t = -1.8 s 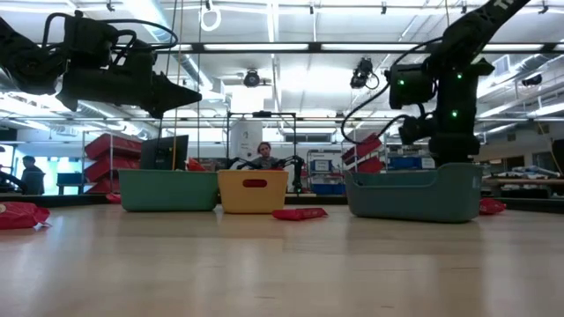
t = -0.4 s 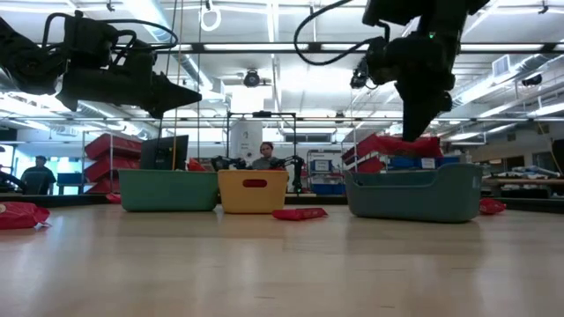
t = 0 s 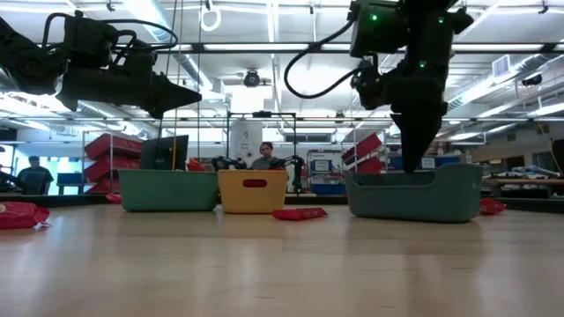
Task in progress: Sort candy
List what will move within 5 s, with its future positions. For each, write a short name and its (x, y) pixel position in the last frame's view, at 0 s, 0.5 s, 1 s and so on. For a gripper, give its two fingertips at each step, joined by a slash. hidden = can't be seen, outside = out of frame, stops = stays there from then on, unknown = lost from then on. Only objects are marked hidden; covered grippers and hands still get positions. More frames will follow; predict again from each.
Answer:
red candy bar: (486, 206) (486, 206) (487, 206) (462, 173) (437, 139) (407, 141) hidden hidden hidden hidden hidden
red candy bar: (300, 214) (300, 214) (300, 214) (300, 214) (300, 214) (300, 214) (300, 214) (300, 214) (300, 211) (301, 204) (307, 193)
robot's right gripper: (411, 170)/(411, 170) (479, 157)/(467, 153) (490, 200)/(476, 196) (489, 211)/(486, 210) (435, 145)/(435, 145) (391, 134)/(392, 135) (390, 177)/(393, 180) (329, 133)/(324, 141) (316, 190)/(302, 191) (314, 219)/(299, 217) (304, 188)/(302, 188)

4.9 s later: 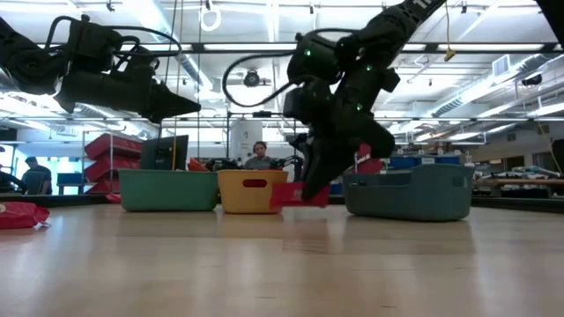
red candy bar: (300, 195) (339, 186) (378, 177) hidden hidden hidden hidden hidden hidden hidden hidden
red candy bar: (16, 216) (16, 216) (16, 216) (16, 216) (16, 216) (16, 216) (16, 216) (17, 216) (53, 200) (170, 157) (297, 144)
robot's left gripper: (201, 107)/(201, 107) (201, 107)/(201, 107) (201, 103)/(201, 103) (212, 97)/(212, 97) (183, 105)/(183, 105) (90, 132)/(90, 131) (41, 170)/(37, 155) outside (11, 221)/(4, 219) (182, 150)/(181, 150) (302, 143)/(301, 143)
robot's right gripper: (306, 198)/(305, 197) (313, 122)/(313, 123) (400, 171)/(401, 172) (389, 169)/(391, 171) (376, 154)/(376, 154) (357, 155)/(357, 155) (356, 154)/(356, 154) (360, 156)/(360, 156) (361, 156)/(361, 156) (395, 136)/(395, 136) (415, 182)/(415, 182)

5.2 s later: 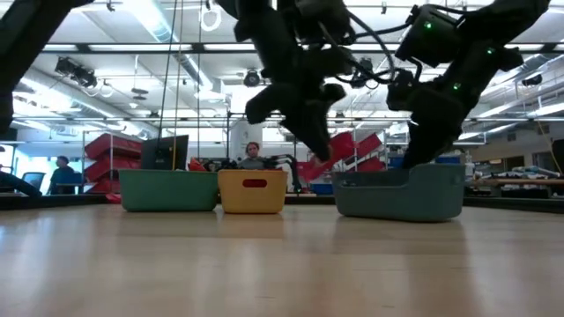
red candy bar: (327, 157) (364, 142) (382, 182) stops
red candy bar: hidden hidden hidden hidden hidden hidden hidden hidden (264, 164) (314, 141) (364, 117)
robot's left gripper: (327, 154)/(326, 155) (362, 140)/(361, 141) (368, 150)/(361, 156) (346, 127)/(344, 130) (279, 147)/(279, 147) (247, 175)/(250, 173) (245, 200)/(256, 198) (254, 202)/(257, 202) (273, 162)/(273, 162) (334, 107)/(334, 107) (378, 93)/(378, 93)
robot's right gripper: (403, 177)/(403, 177) (394, 165)/(394, 165) (395, 165)/(395, 165) (400, 166)/(400, 166) (398, 160)/(398, 160) (392, 156)/(392, 156) (392, 156)/(392, 156) (392, 156)/(392, 156) (399, 157)/(399, 157) (408, 147)/(408, 147) (409, 148)/(409, 148)

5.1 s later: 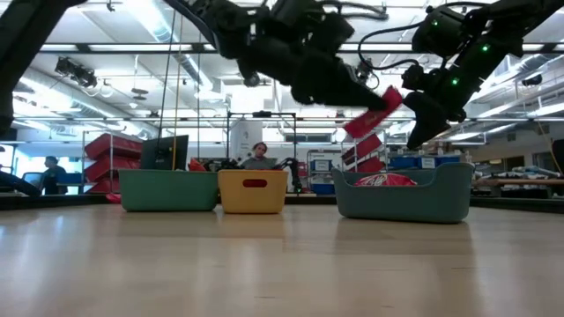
red candy bar: (374, 113) (399, 159) (410, 182) (411, 185) (411, 185) (411, 185) (411, 185) (411, 185) (411, 185) (411, 185) hidden
red candy bar: hidden hidden hidden hidden hidden hidden hidden (313, 114) (371, 101) (397, 151) (410, 182)
robot's left gripper: (385, 101)/(385, 101) (399, 116)/(398, 117) (355, 97)/(357, 98) (272, 164)/(273, 164) (263, 193)/(273, 191) (262, 207)/(270, 208) (270, 172)/(271, 172) (331, 107)/(331, 107) (394, 75)/(394, 75) (414, 129)/(414, 129) (404, 135)/(404, 136)

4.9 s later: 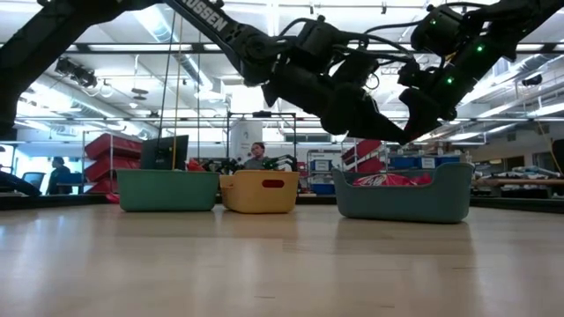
robot's left gripper: (409, 134)/(409, 136) (330, 103)/(330, 103) (236, 144)/(236, 144) (190, 173)/(190, 173) (173, 197)/(172, 199) (176, 204)/(175, 205) (197, 195)/(197, 195) (201, 183)/(201, 183) (189, 181)/(189, 182) (181, 188)/(185, 191) (176, 203)/(180, 205)
robot's right gripper: (400, 144)/(400, 144) (404, 147)/(404, 147) (400, 144)/(400, 144) (396, 142)/(396, 142) (396, 142)/(396, 142) (396, 142)/(396, 142) (396, 142)/(396, 142) (394, 141)/(394, 141) (391, 138)/(391, 138) stops

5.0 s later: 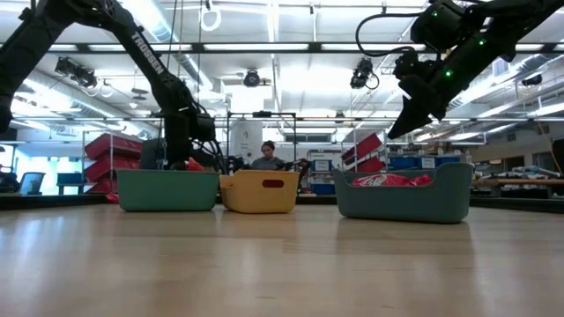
red candy bar: hidden hidden (293, 128) (362, 92) (384, 130) (400, 162) (405, 175) stops
robot's left gripper: (176, 203)/(180, 205) (203, 183)/(203, 183) (290, 133)/(289, 133) (363, 94)/(363, 94) (380, 137)/(380, 137) (381, 132)/(381, 135) (298, 127)/(298, 127) (196, 152)/(196, 152) (140, 171)/(141, 171) (133, 175)/(140, 179) (122, 195)/(130, 203)
robot's right gripper: (390, 137)/(390, 137) (394, 137)/(394, 137) (403, 151)/(403, 151) (401, 153)/(401, 153) (400, 152)/(400, 152) (400, 152)/(400, 152) (400, 153)/(400, 153) (398, 152)/(398, 152) stops

